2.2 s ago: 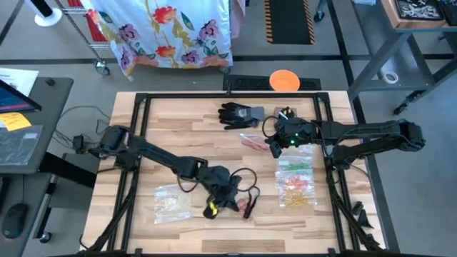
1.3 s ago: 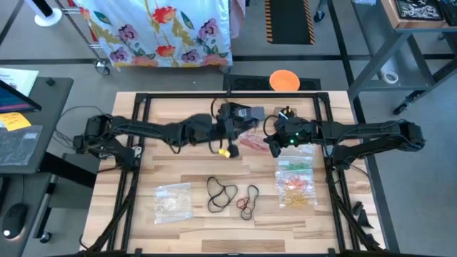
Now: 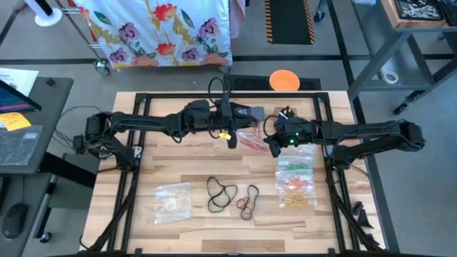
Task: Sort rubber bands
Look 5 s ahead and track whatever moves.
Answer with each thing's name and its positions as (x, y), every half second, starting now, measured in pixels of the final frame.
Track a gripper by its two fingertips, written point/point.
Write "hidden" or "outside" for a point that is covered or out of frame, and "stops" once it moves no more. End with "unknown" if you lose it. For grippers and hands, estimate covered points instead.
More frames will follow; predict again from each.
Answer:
red rubber band: (256, 128) (256, 133) (255, 137) (254, 141) stops
robot's left gripper: (254, 119)/(254, 119) (255, 122)/(255, 122) (258, 128)/(258, 128) (257, 135)/(257, 139) (247, 171)/(245, 176) (240, 194)/(239, 199) (241, 199)/(240, 203) (238, 197)/(237, 202) (243, 200)/(243, 200) (241, 195)/(241, 195) (239, 195)/(238, 197)

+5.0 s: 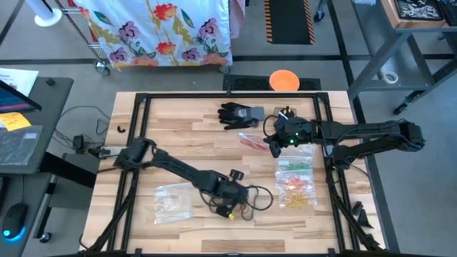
red rubber band: (238, 206) (239, 206) (244, 204) hidden (256, 148) hidden hidden (257, 138) stops
robot's left gripper: (239, 195)/(238, 197) (238, 194)/(237, 199) (249, 189)/(249, 189) (261, 163)/(261, 163) (259, 140)/(259, 140) (261, 115)/(261, 115) (264, 118)/(264, 118) (259, 130)/(259, 130) (258, 139)/(258, 139) (260, 136)/(260, 136) (261, 130)/(261, 130)

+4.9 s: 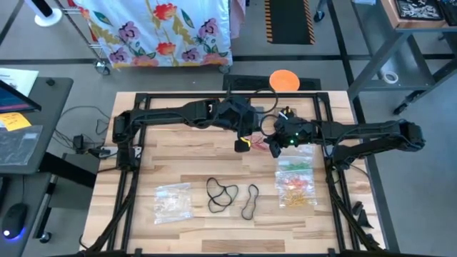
red rubber band: (254, 143) (254, 143) (254, 145) (254, 145) (254, 145) (254, 144) (255, 143) (262, 138) (254, 150) (246, 161) (252, 171)
red rubber band: (256, 140) (256, 139) (254, 141) (254, 143) (255, 143) (256, 143) (256, 143) (264, 138) (256, 150) (248, 161) (254, 170)
clear bag of red rubber bands: (255, 142) (255, 143) (254, 144) (253, 144) (254, 144) (254, 143) (255, 142) (261, 137) (255, 148) (249, 158) (254, 169)
robot's left gripper: (261, 130)/(261, 130) (261, 125)/(261, 125) (257, 128)/(257, 128) (256, 136)/(256, 136) (256, 138)/(256, 138) (258, 130)/(258, 134) (247, 130)/(247, 137) (212, 137)/(211, 144) (225, 151)/(225, 158) (228, 149)/(227, 156) (226, 169)/(224, 177)
robot's right gripper: (264, 141)/(264, 141) (264, 141)/(264, 141) (261, 141)/(261, 141) (260, 141)/(260, 141) (261, 140)/(261, 140) (261, 140)/(261, 140) (261, 140)/(261, 140) (269, 137)/(269, 136) (275, 140)/(275, 140) (265, 151)/(265, 151) (267, 162)/(267, 162)

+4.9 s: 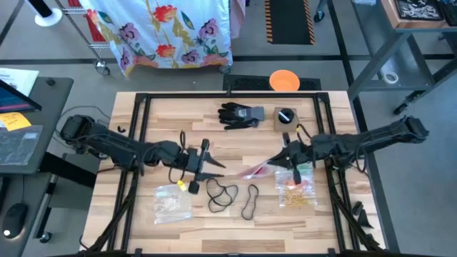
red rubber band: (253, 173) (248, 161) (244, 168) (243, 165) (244, 165) (244, 165) (244, 164) (243, 164) (253, 168) (253, 183) (253, 177)
red rubber band: (255, 173) (250, 161) (246, 167) (246, 164) (246, 163) (246, 163) (246, 163) (246, 163) (255, 168) (255, 183) (255, 177)
clear bag of red rubber bands: (255, 171) (251, 161) (248, 169) (248, 176) (248, 177) (248, 177) (247, 177) (247, 177) (256, 176) (254, 176) (254, 171)
robot's left gripper: (226, 166)/(225, 173) (240, 167)/(239, 175) (240, 178)/(237, 187) (235, 166)/(235, 174) (238, 186)/(236, 193) (241, 188)/(239, 195) (242, 192)/(240, 200) (243, 192)/(241, 199) (242, 192)/(242, 192) (242, 167)/(242, 167) (243, 165)/(243, 165)
robot's right gripper: (268, 161)/(268, 160) (265, 159)/(264, 157) (266, 164)/(265, 161) (266, 165)/(266, 162) (267, 162)/(267, 160) (267, 162)/(266, 160) (267, 162)/(266, 160) (267, 162)/(266, 160) (267, 162)/(266, 160) (261, 166)/(261, 162) (251, 171)/(249, 158)

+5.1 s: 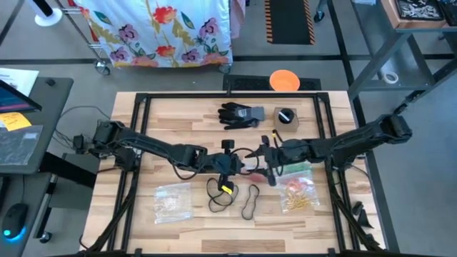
red rubber band: (253, 176) (252, 171) (251, 170) (251, 170) (251, 170) (251, 170) (253, 169) stops
red rubber band: (255, 176) (253, 171) (253, 170) (253, 170) (253, 170) (253, 170) (254, 169) stops
robot's left gripper: (244, 165)/(244, 165) (244, 166)/(244, 166) (243, 164)/(243, 164) (244, 163)/(244, 163) (244, 163)/(244, 163) (241, 164)/(241, 164) (241, 162)/(241, 162) (246, 157)/(246, 167) (247, 156)/(248, 166) stops
robot's right gripper: (248, 170)/(247, 157) (244, 167)/(244, 157) (246, 164)/(245, 160) (246, 163)/(246, 160) (246, 162)/(246, 161) (248, 161)/(247, 160) (248, 161)/(247, 160) (247, 163)/(247, 162) (250, 163)/(250, 162) stops

